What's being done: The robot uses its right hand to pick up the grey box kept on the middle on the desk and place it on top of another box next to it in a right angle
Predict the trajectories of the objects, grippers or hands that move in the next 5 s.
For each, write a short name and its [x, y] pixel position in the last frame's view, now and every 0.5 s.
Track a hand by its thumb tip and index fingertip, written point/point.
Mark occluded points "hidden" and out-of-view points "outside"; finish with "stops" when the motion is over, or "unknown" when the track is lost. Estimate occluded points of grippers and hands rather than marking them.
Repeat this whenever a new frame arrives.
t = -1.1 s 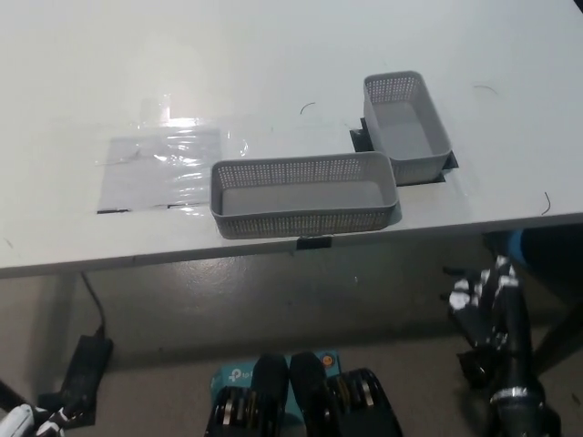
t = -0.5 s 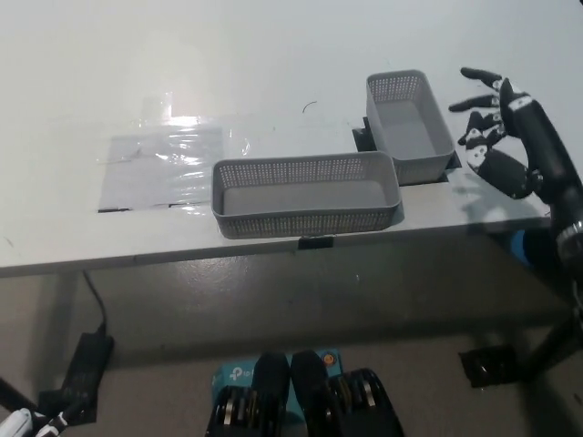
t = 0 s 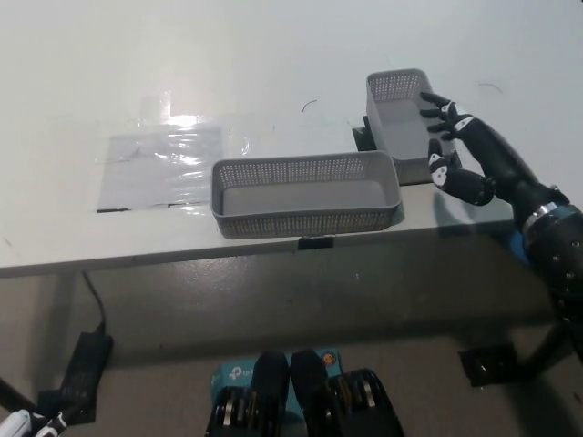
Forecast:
small grey perforated box: [408, 127] [410, 126] [414, 125] [421, 108] [426, 124] [434, 125] [454, 81] [427, 52] [333, 96] [302, 141] [302, 163]
right robot hand: [434, 140]/[421, 95] [424, 157]/[407, 116] [432, 176]/[411, 139] [430, 179]/[413, 155] [406, 178]/[397, 163] [406, 178]/[398, 164] [421, 138]/[413, 116] [391, 103]/[384, 76] [301, 133]/[295, 108] [275, 173]/[268, 152] [277, 202]/[270, 182]

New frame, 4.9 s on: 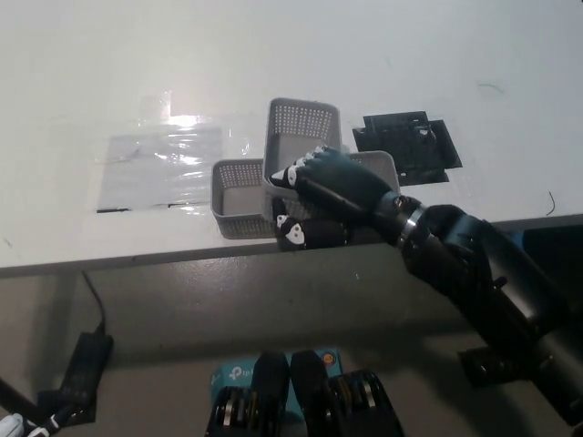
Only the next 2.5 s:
small grey perforated box: [302, 161] [303, 168] [305, 164] [271, 163] stops
right robot hand: [277, 198]/[270, 178] [278, 218]/[270, 198] [277, 229]/[271, 209] [304, 235]/[258, 181] [330, 194]/[283, 145] [390, 137]/[349, 64]

